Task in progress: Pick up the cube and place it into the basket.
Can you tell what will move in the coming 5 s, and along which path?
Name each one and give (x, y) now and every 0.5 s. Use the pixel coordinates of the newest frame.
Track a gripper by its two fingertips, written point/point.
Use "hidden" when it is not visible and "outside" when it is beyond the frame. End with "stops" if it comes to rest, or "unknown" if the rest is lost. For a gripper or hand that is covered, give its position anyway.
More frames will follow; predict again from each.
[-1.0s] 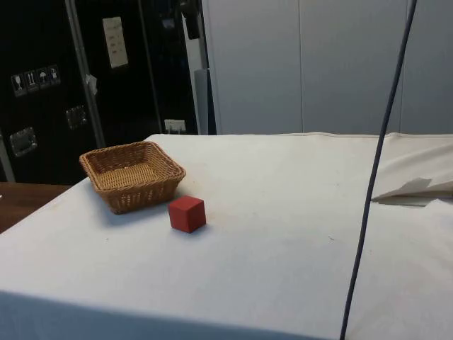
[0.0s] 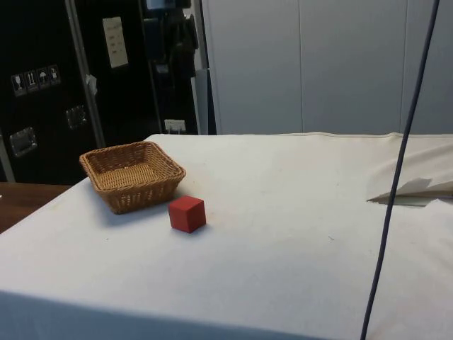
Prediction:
red cube: (187, 214) (187, 214) (187, 214) (187, 214) (187, 214) (187, 214) (187, 214) (185, 216) (166, 195) (146, 176) (126, 159)
black robot gripper: (166, 93)/(190, 76) (159, 119)/(185, 101) (161, 144)/(188, 126) (164, 169)/(193, 150) (167, 193)/(198, 172) (168, 209)/(199, 186) (167, 221)/(195, 199) (171, 223)/(192, 204) (153, 202)/(174, 184) (132, 182)/(154, 166) (112, 164)/(135, 149)

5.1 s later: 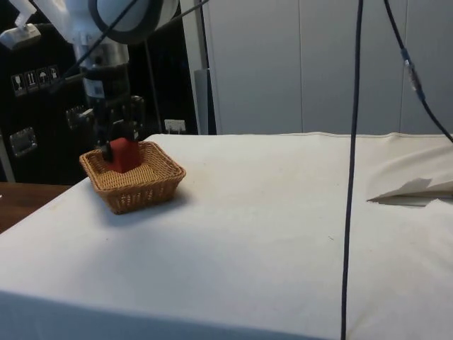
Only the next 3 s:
red cube: (122, 155) (116, 151) (120, 144) (130, 153) (131, 164) (132, 171) (132, 173)
black robot gripper: (108, 160)/(131, 145) (102, 155)/(126, 141) (108, 149)/(128, 136) (118, 157)/(138, 144) (119, 169)/(139, 155) (116, 172)/(143, 158) (113, 163)/(146, 149)

